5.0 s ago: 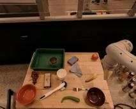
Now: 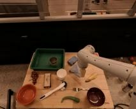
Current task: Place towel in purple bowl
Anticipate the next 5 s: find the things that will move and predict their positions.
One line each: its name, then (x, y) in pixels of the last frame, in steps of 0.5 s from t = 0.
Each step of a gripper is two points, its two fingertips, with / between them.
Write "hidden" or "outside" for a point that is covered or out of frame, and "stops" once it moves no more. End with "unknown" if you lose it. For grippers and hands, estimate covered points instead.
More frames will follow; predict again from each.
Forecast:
robot's right gripper: (83, 77)/(79, 64) (82, 76)/(78, 64) (82, 76)/(78, 64) (82, 75)/(78, 64) (82, 76)/(79, 65) (83, 77)/(79, 65) (83, 77)/(80, 66) (84, 78)/(81, 66) (82, 78)/(78, 67) (80, 78)/(75, 67) (79, 76)/(76, 70)

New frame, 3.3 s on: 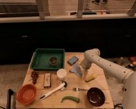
blue-grey towel: (76, 70) (76, 70) (76, 70) (76, 70) (77, 71) (78, 71) (80, 72) (81, 73) (82, 74) (84, 74) (85, 75)
robot's right gripper: (83, 78)/(80, 66) (83, 78)/(80, 66) (81, 78)/(76, 67) (80, 77)/(75, 69) (78, 74)/(77, 72) (78, 73)/(78, 72) (80, 70)/(79, 70) (81, 68)/(81, 68) (82, 69)/(80, 66) (82, 68)/(81, 66) (82, 68)/(81, 67)

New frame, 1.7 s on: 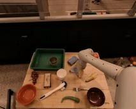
blue-grey towel: (76, 70) (77, 71) (79, 72) (80, 72) (82, 73) (83, 74) (84, 74) (86, 75) (87, 76) (89, 77) (90, 77)
robot's right gripper: (79, 76)/(76, 70) (78, 73)/(77, 72) (79, 72)/(79, 71) (80, 70)/(80, 69) (82, 68)/(81, 67) (82, 69)/(80, 66) (82, 68)/(81, 66) (83, 69)/(82, 68) (86, 71)/(85, 70) (89, 74)/(88, 73) (93, 79)/(92, 78)

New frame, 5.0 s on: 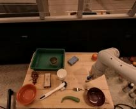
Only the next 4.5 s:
blue-grey towel: (90, 77) (91, 79) (92, 81) (93, 84) (94, 86) (96, 88) (97, 90) (98, 92) (99, 94) (100, 96)
robot's right gripper: (93, 79)/(92, 78) (96, 84)/(95, 83) (98, 88)/(97, 87) (100, 91)/(98, 90) (101, 93)/(99, 92) (102, 95)/(100, 94) (103, 97)/(100, 95) (104, 99)/(100, 96) (106, 100)/(99, 96) (110, 101)/(94, 92)

